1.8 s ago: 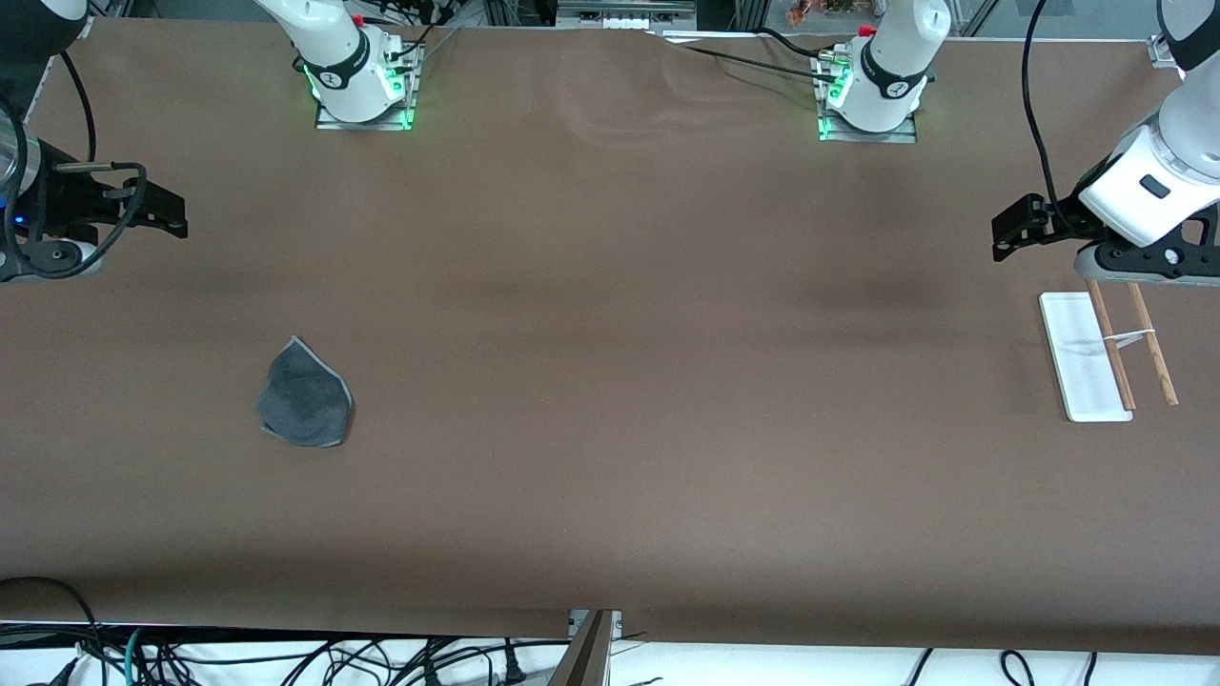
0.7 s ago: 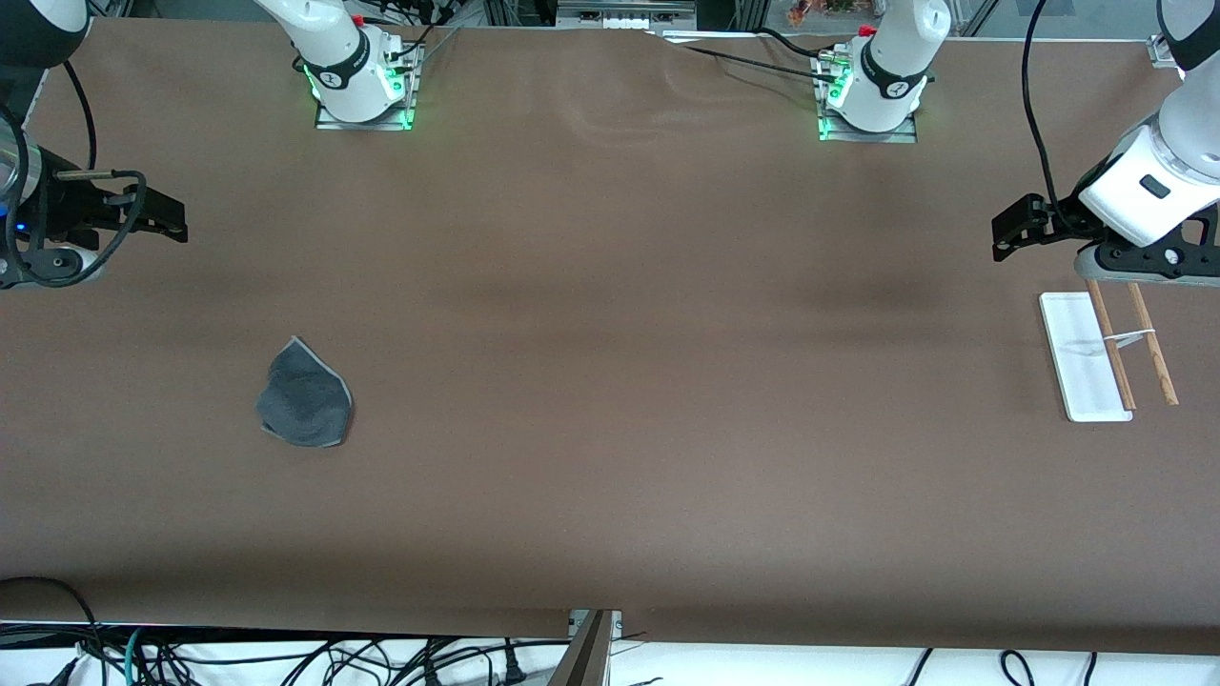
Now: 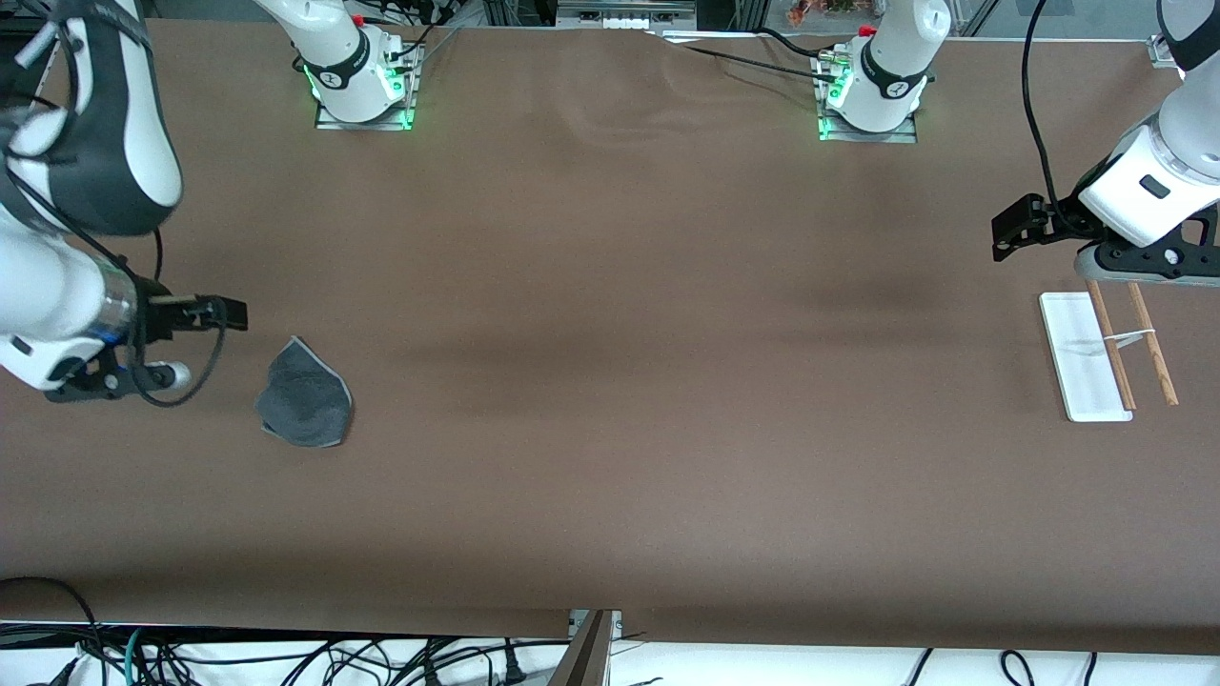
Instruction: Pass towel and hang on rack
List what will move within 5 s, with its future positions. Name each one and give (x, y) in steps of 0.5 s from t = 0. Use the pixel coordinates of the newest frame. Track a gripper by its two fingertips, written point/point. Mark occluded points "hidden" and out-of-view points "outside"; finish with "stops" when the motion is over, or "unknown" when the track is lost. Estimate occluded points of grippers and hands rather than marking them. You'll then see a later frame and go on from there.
gray and pink towel: (305, 396) (305, 396) (305, 396) (305, 396) (305, 396) (305, 396) (313, 401) (360, 420) (469, 389) (568, 362) (631, 338)
robot's left gripper: (997, 253)/(1075, 259) (997, 253)/(1074, 258) (997, 253)/(1074, 258) (997, 253)/(1074, 258) (997, 253)/(1074, 258) (997, 253)/(1074, 258) (996, 252)/(1074, 258) (996, 252)/(1074, 258) (996, 252)/(1074, 258) (958, 240)/(1027, 249) (899, 234)/(954, 253)
robot's right gripper: (170, 330)/(239, 322) (239, 394)/(298, 385) (290, 420)/(342, 407) (303, 429)/(353, 417) (310, 436)/(358, 423) (327, 433)/(346, 428) (331, 432)/(332, 432) (338, 404)/(339, 403) (449, 364)/(450, 363) (540, 334)/(542, 334) (630, 298)/(631, 298)

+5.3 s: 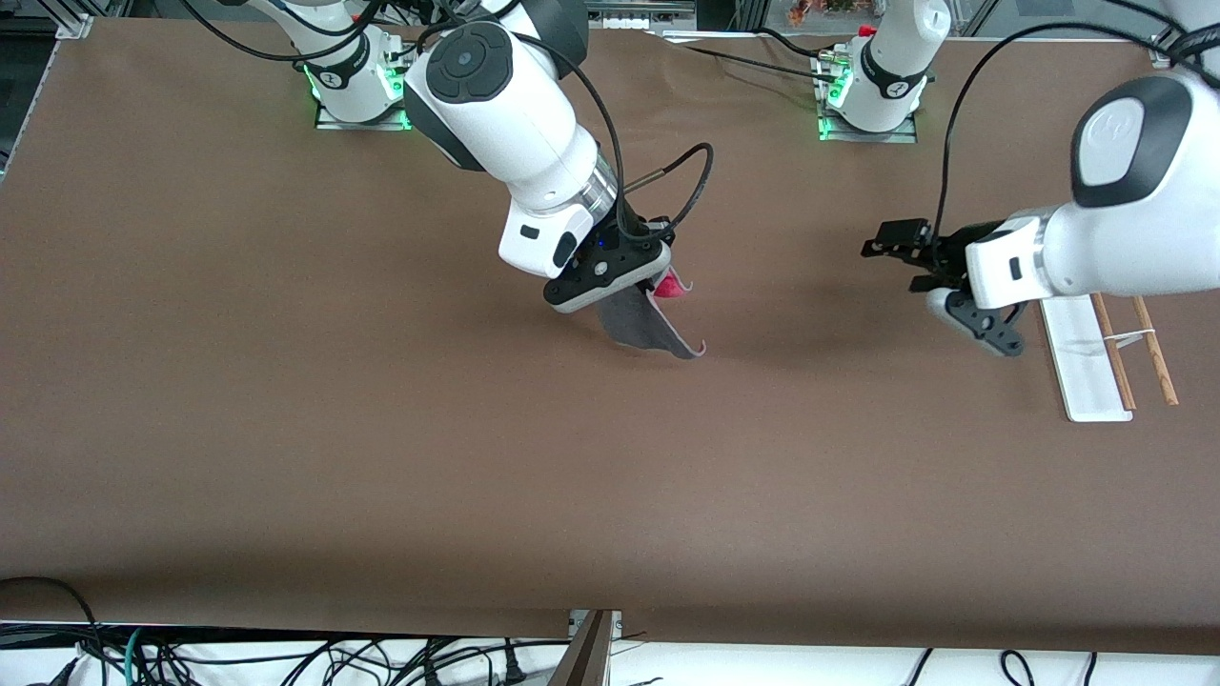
gray and pink towel: (648, 318) (641, 335) (649, 329) (648, 332) (652, 333) (650, 339) (649, 341) (648, 341) (648, 341) (648, 341) (694, 347)
robot's left gripper: (866, 248)/(911, 280) (790, 291)/(812, 340) (729, 310)/(747, 365) (716, 319)/(724, 376) (692, 254)/(701, 310) (677, 257)/(694, 309) (690, 271)/(707, 322) (674, 283)/(690, 330) (667, 305)/(670, 313) (670, 311)/(670, 312) (690, 322)/(690, 323)
robot's right gripper: (646, 289)/(647, 289) (653, 296)/(654, 295) (662, 294)/(663, 293) (662, 294)/(663, 294) (659, 304)/(660, 304) (660, 309)/(661, 309) (660, 309)/(661, 309) (660, 309)/(661, 309) (660, 309)/(661, 309) (660, 309)/(661, 309) (640, 318)/(674, 305)

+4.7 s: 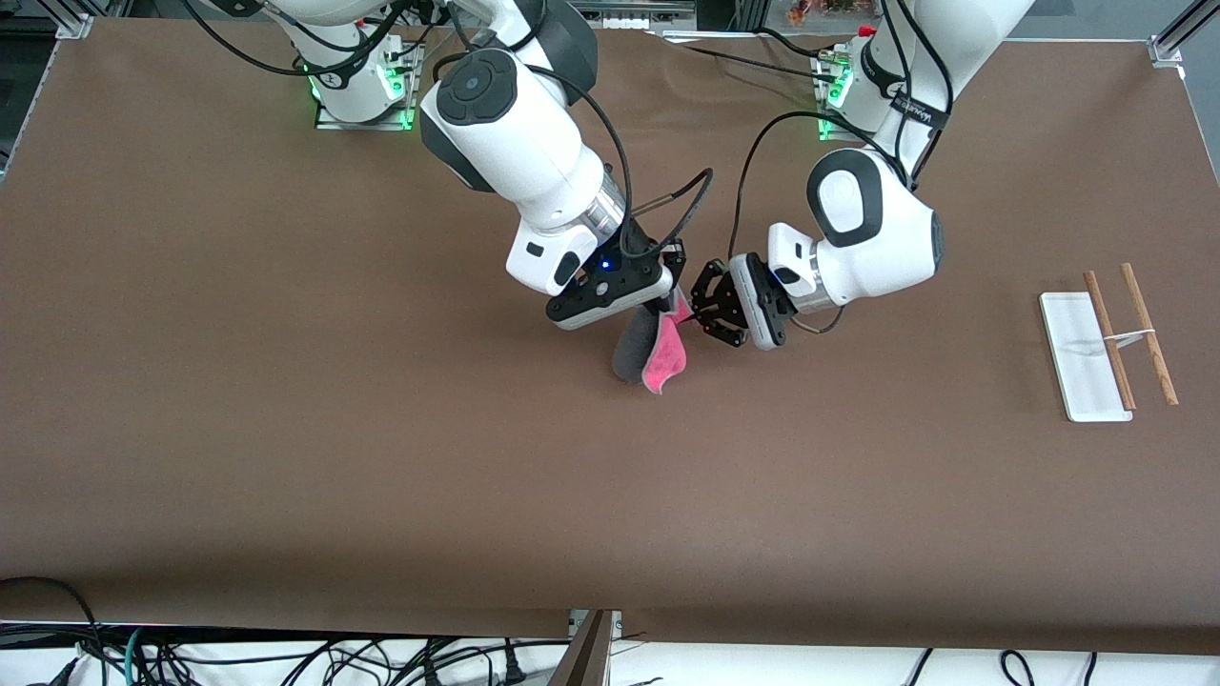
gray and pink towel: (652, 345) (722, 349) (810, 355) (960, 362) (1103, 352) (1112, 348) stops
robot's left gripper: (674, 316)/(675, 317) (711, 318)/(711, 319) (851, 309)/(851, 310) (1026, 330)/(1026, 331) (1182, 309)/(1183, 311) outside (1218, 322)/outside (1200, 323)/(1201, 325) (1190, 309)/(1217, 338) outside (1199, 290)/outside
robot's right gripper: (657, 311)/(664, 308) (622, 324)/(675, 305) (518, 345)/(586, 332) (345, 337)/(422, 337) (142, 294)/(223, 311) (95, 254)/(177, 269) (52, 249)/(134, 251) (52, 242)/(135, 241) (53, 243)/(136, 240) (61, 238)/(144, 234) (67, 239)/(149, 235)

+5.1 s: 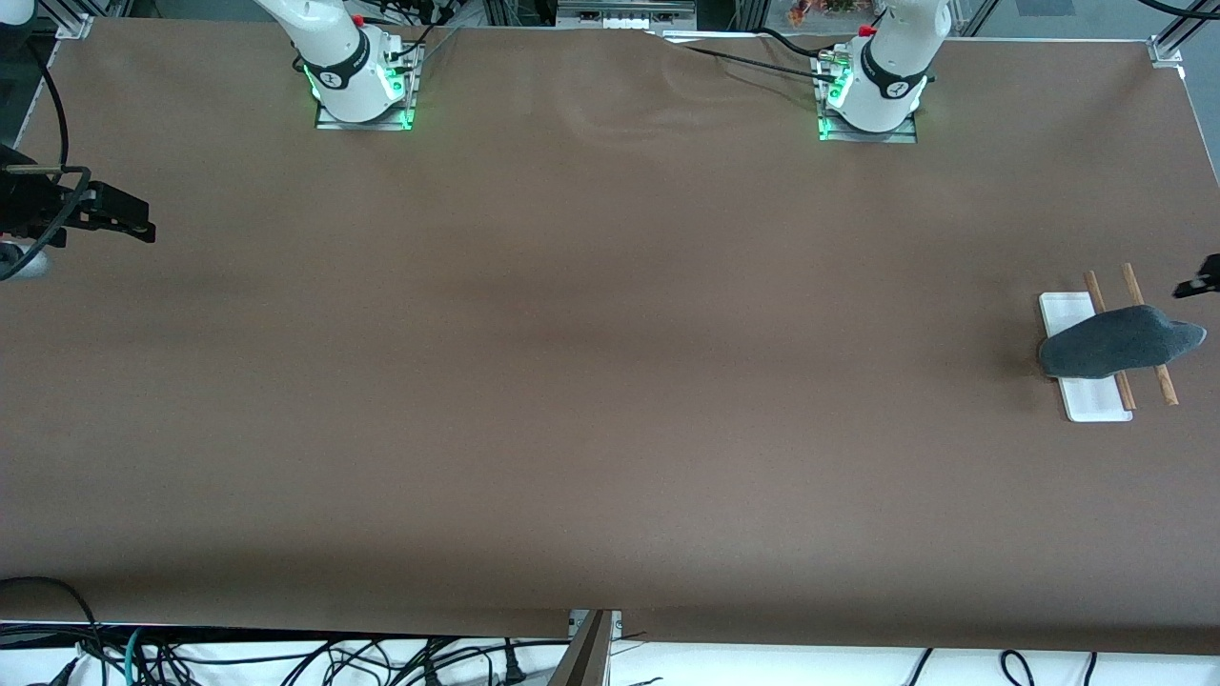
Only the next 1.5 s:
robot's left gripper: (1179, 294)/outside (1043, 288)/(1109, 313) (998, 256)/(1074, 268) (992, 249)/(1068, 257)

